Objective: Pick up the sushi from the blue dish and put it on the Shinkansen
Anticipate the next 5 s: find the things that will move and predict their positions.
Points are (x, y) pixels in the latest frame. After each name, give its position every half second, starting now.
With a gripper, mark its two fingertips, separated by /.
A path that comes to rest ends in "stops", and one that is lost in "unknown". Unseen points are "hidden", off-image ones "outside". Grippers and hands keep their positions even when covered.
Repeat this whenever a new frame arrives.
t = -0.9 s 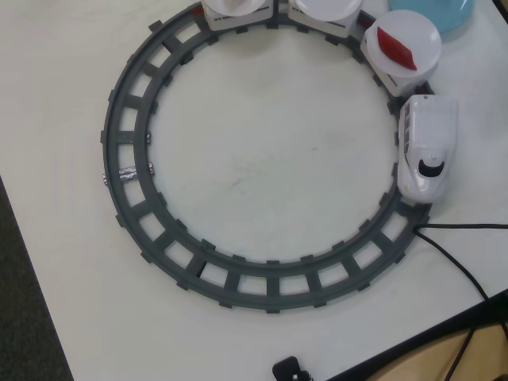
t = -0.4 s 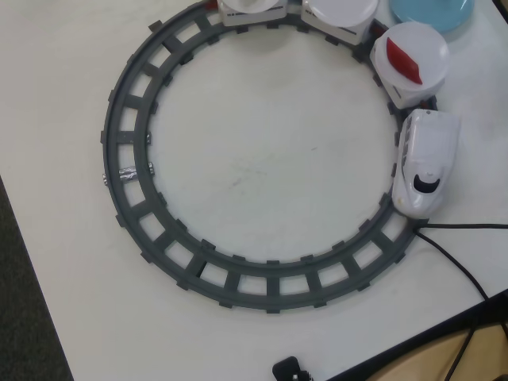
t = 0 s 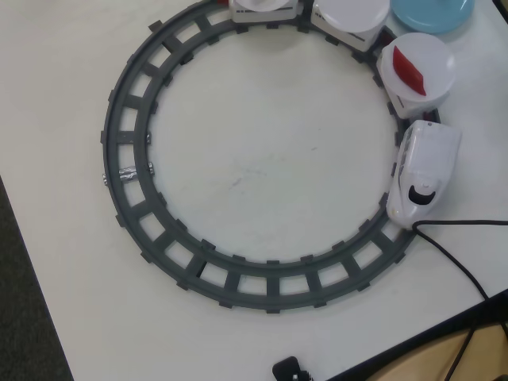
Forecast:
shrimp sushi: hidden hidden hidden hidden hidden hidden hidden hidden (468, 54) (475, 108) (469, 133)
white toy Shinkansen train with plate cars: (375, 83) (382, 93) (387, 105) (391, 117) (393, 127) (395, 138) (395, 149) (393, 161) (390, 173) (386, 186) (380, 198)
red tuna sushi: (410, 71) (415, 83) (419, 98) (421, 113) (421, 127) (421, 142) (419, 155) (416, 168) (411, 182) (404, 196) (395, 209)
cream-coloured sushi: hidden hidden hidden hidden hidden (340, 1) (352, 3) (366, 8) (377, 16) (389, 27) (399, 38)
white robot gripper: outside outside outside outside outside outside outside outside (448, 47)/(448, 56) (458, 101)/(457, 113) (453, 129)/(454, 143)

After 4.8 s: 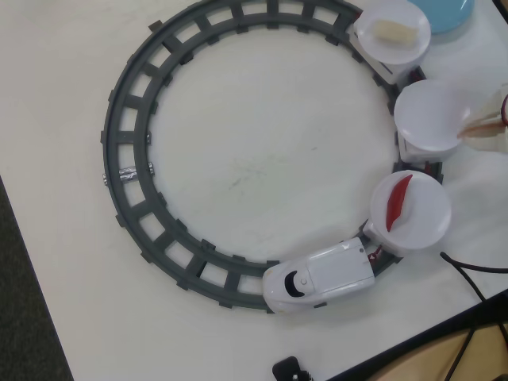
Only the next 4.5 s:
shrimp sushi: (480, 131) (456, 136) (435, 141) (432, 153) (429, 176) (422, 190) (414, 204) (405, 218) (394, 231) (384, 240)
white toy Shinkansen train with plate cars: (383, 192) (376, 204) (369, 216) (360, 225) (350, 233) (341, 239) (331, 246) (320, 251) (308, 256) (296, 260)
red tuna sushi: (400, 203) (390, 215) (380, 227) (368, 237) (354, 246) (340, 252) (326, 258) (311, 263) (295, 266) (281, 268)
cream-coloured sushi: (395, 33) (404, 45) (412, 57) (418, 71) (423, 84) (427, 99) (430, 113) (431, 129) (431, 145) (429, 159)
white robot gripper: (464, 125)/(464, 139) (439, 134)/(443, 149) (417, 143)/(424, 158) (415, 155)/(421, 170) (414, 179)/(421, 194) outside outside outside outside outside

